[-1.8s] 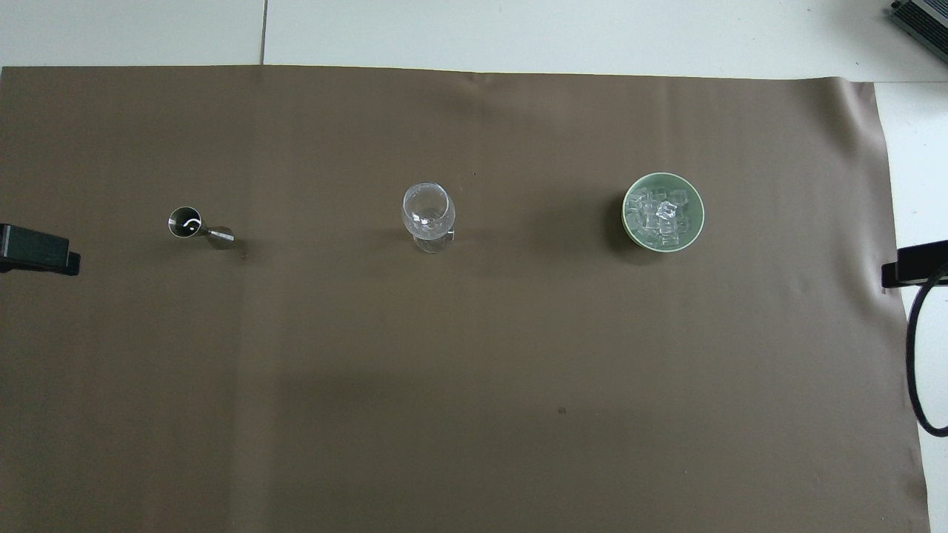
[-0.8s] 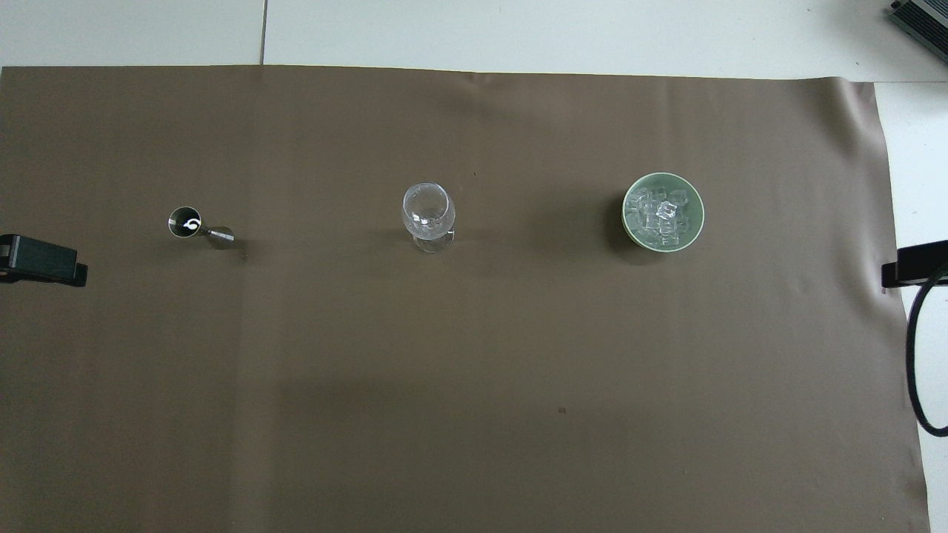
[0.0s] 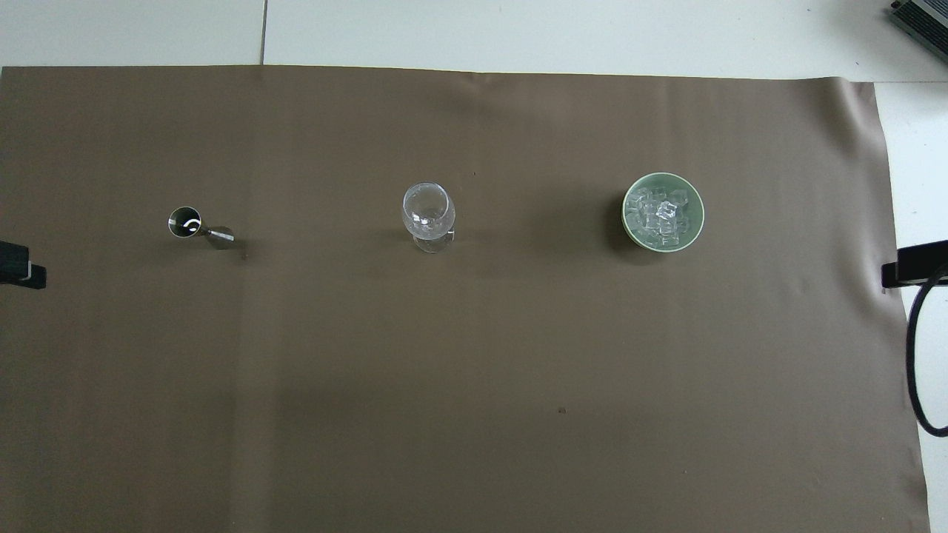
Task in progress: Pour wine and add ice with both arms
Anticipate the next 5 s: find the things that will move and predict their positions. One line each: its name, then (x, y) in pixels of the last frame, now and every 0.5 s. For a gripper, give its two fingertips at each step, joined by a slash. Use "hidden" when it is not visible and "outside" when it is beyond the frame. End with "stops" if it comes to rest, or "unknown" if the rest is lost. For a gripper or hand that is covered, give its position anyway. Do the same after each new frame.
robot's left gripper: (36, 278)/outside (13, 283)/outside (28, 270)/outside (50, 252)/(10, 307) (65, 240)/(40, 306) (83, 242)/(64, 309) (91, 239)/(78, 305) (116, 238)/(109, 300) (132, 238)/(129, 297) (145, 240)/(147, 293) (168, 226)/(173, 277)

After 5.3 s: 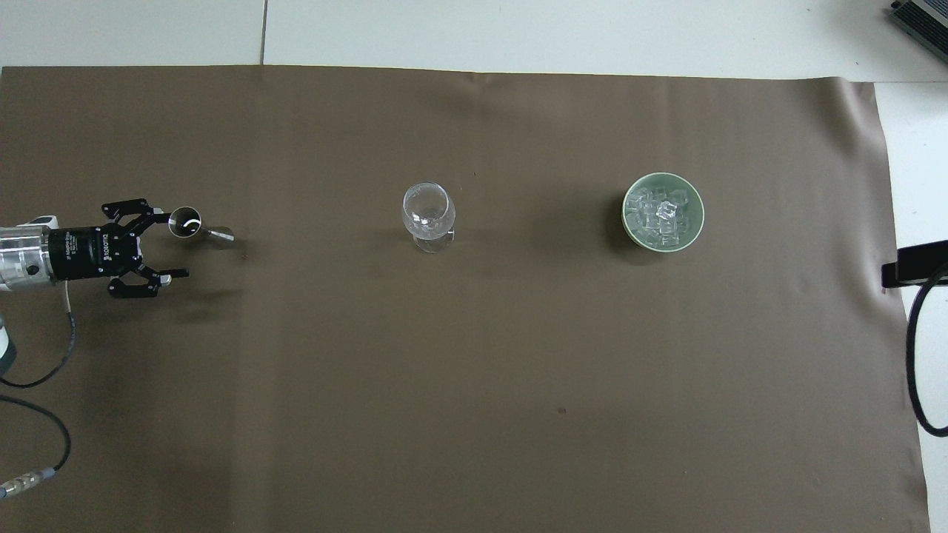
steel jigger: (201, 230) (201, 230) (201, 230) (201, 230) (201, 230) (201, 231) (205, 232) (214, 228) (223, 216) (243, 200) (272, 197)
robot's left gripper: (181, 218)/(187, 269) (187, 215)/(195, 266) (199, 209)/(207, 260) (205, 212)/(212, 254) (208, 217)/(214, 248) (212, 226)/(214, 239) (214, 227)/(216, 239) (228, 222)/(230, 234) (234, 208)/(236, 221) (251, 192)/(253, 207) (285, 192)/(286, 208)

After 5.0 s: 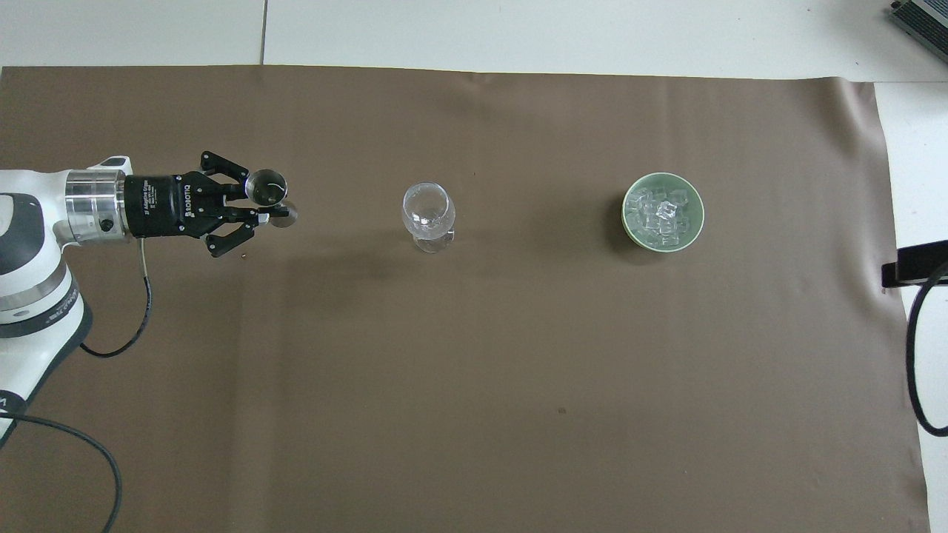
steel jigger: (273, 197) (318, 194) (351, 192) (372, 194) (372, 192) (381, 194) (384, 192) (388, 190) stops
robot's left gripper: (286, 193)/(288, 208) (329, 191)/(331, 207) (355, 190)/(359, 205) (372, 191)/(376, 205) (379, 187)/(383, 201) (383, 188)/(387, 203) (385, 184)/(389, 199) (388, 181)/(391, 196) (385, 178)/(389, 192) (384, 170)/(387, 185) (382, 168)/(384, 183)

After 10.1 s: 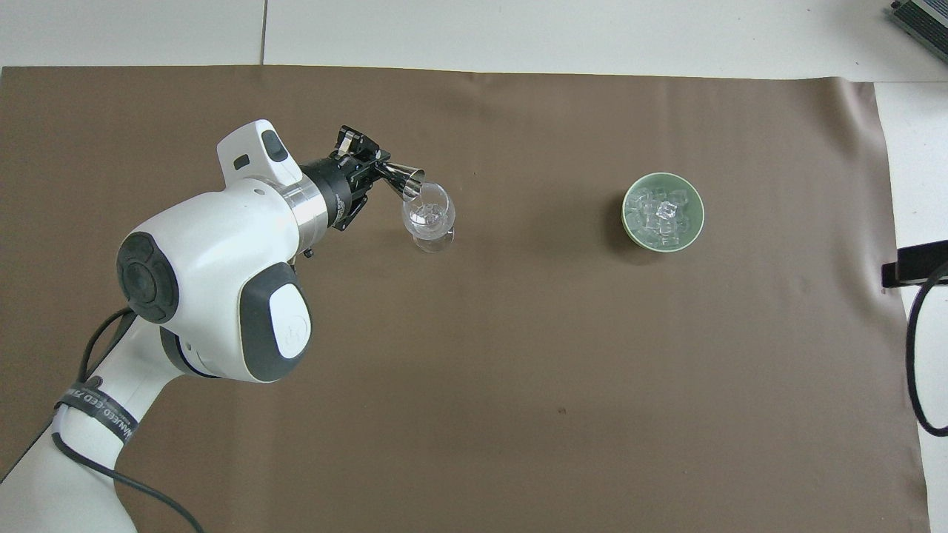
steel jigger: (391, 172) (391, 172) (391, 172) (391, 172) (391, 172) (391, 172) (391, 172) (390, 171) (388, 172) (374, 185) (350, 194)
robot's left gripper: (383, 152)/(380, 166) (383, 152)/(379, 165) (383, 152)/(379, 165) (384, 152)/(379, 164) (384, 151)/(379, 164) (384, 151)/(379, 163) (383, 150)/(379, 163) (383, 149)/(379, 162) (383, 149)/(379, 162) (365, 166)/(361, 179) (330, 195)/(328, 211)

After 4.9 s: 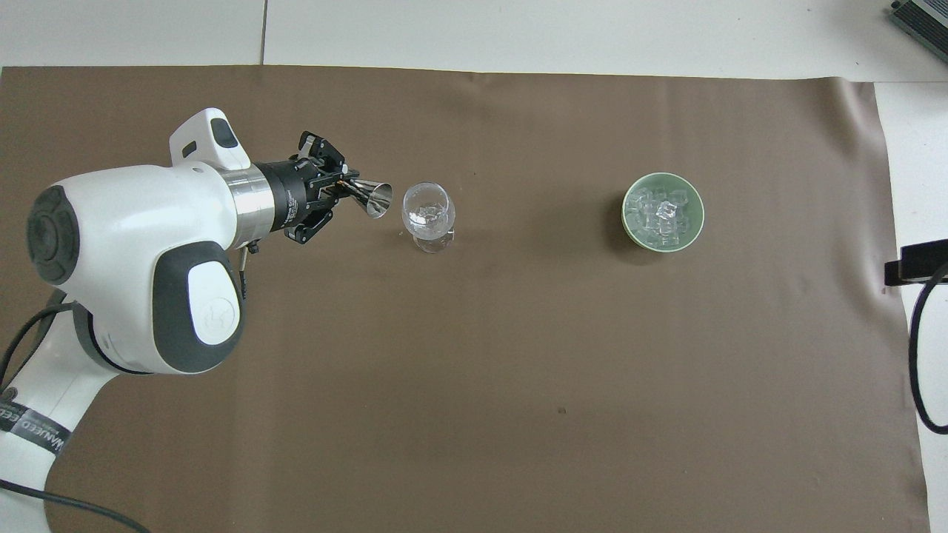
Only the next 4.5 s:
steel jigger: (355, 190) (304, 231) (291, 237) (273, 234) (237, 228) (204, 219) (200, 218) (205, 226) (210, 232) (213, 235)
robot's left gripper: (333, 192)/(331, 207) (310, 232)/(309, 247) (288, 233)/(288, 247) (276, 239)/(275, 251) (250, 230)/(250, 242) (216, 218)/(217, 230) (214, 218)/(215, 230) (218, 225)/(218, 236) (223, 230)/(223, 242) (226, 233)/(226, 244)
robot's right gripper: outside/(894, 266) outside/(868, 262) (900, 259)/(821, 250) (814, 244)/(746, 239) (778, 223)/(717, 216) (752, 215)/(694, 208) (725, 201)/(671, 191) (716, 199)/(664, 184) (705, 195)/(655, 180) (687, 200)/(645, 181)

